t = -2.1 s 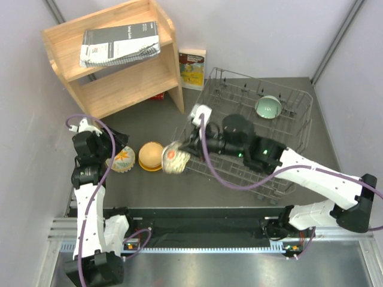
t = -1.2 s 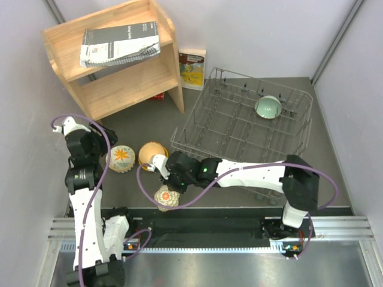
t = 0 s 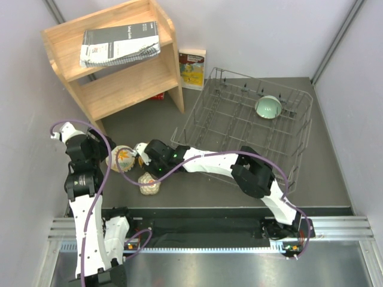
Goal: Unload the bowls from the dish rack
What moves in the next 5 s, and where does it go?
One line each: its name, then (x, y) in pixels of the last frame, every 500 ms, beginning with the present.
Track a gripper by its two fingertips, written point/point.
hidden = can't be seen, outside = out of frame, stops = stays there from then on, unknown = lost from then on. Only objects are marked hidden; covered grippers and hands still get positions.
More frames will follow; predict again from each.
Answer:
pale green bowl: (268, 107) (268, 107) (268, 107) (268, 107) (268, 107) (268, 107) (268, 107) (266, 106) (265, 105) (265, 107) (269, 73)
robot's left gripper: (95, 151)/(108, 139) (99, 152)/(112, 140) (105, 155)/(117, 144) (115, 153)/(126, 144) (118, 152)/(128, 143) (120, 151)/(131, 143) (120, 150)/(131, 143) (121, 149)/(131, 142) (122, 149)/(132, 142) (125, 148)/(133, 142) (130, 146)/(138, 141)
robot's right gripper: (154, 178)/(156, 174) (160, 184)/(166, 175) (168, 135)/(180, 121) (242, 84)/(262, 80) (262, 97)/(281, 95) (268, 98)/(286, 98) (266, 101)/(283, 101) (273, 103)/(280, 102) (278, 107)/(279, 107) (278, 108)/(279, 108) (284, 70)/(285, 70)

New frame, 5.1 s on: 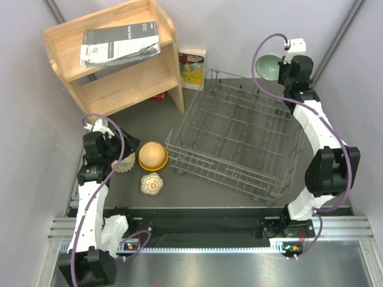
pale green bowl: (270, 67) (250, 87) (202, 114) (186, 122) (179, 118) (175, 117) (174, 116) (157, 104) (136, 120) (133, 150) (118, 154)
robot's left gripper: (131, 146)/(140, 140) (144, 122)/(155, 118) (153, 120)/(164, 119) (158, 122)/(169, 123) (163, 125)/(174, 126) (164, 119)/(165, 119) (166, 117)/(167, 117) (144, 105)/(146, 105) (123, 124)/(124, 124) (124, 157)/(125, 156) (107, 165)/(108, 164)
robot's right gripper: (284, 70)/(285, 70) (264, 87)/(265, 87) (216, 111)/(217, 111) (199, 120)/(200, 120) (191, 111)/(191, 110) (186, 112)/(187, 112) (184, 115)/(193, 110) (223, 104)/(233, 101) (228, 113)/(238, 111) (229, 117)/(239, 115) (230, 122)/(240, 119)

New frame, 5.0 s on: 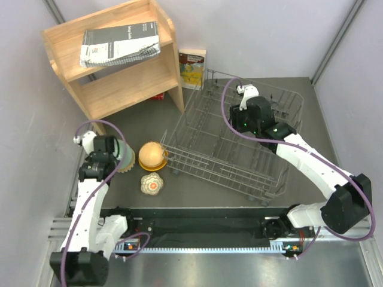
robot's left gripper: (106, 165)/(107, 164) (108, 160)/(109, 160) (111, 164)/(112, 163) (109, 166)/(114, 162) (100, 144)/(108, 138) (114, 129)/(123, 124) (120, 131)/(128, 127) (122, 124)/(131, 120) (122, 122)/(132, 119) (124, 129)/(133, 125) (119, 131)/(130, 126)
robot's right gripper: (230, 122)/(240, 119) (230, 122)/(240, 119) (230, 121)/(240, 119) (230, 121)/(241, 119) (246, 111)/(258, 111) (284, 117)/(294, 124) (282, 113)/(292, 119) (249, 98)/(259, 99) (245, 112)/(254, 108) (248, 113)/(259, 111) (249, 112)/(261, 110)

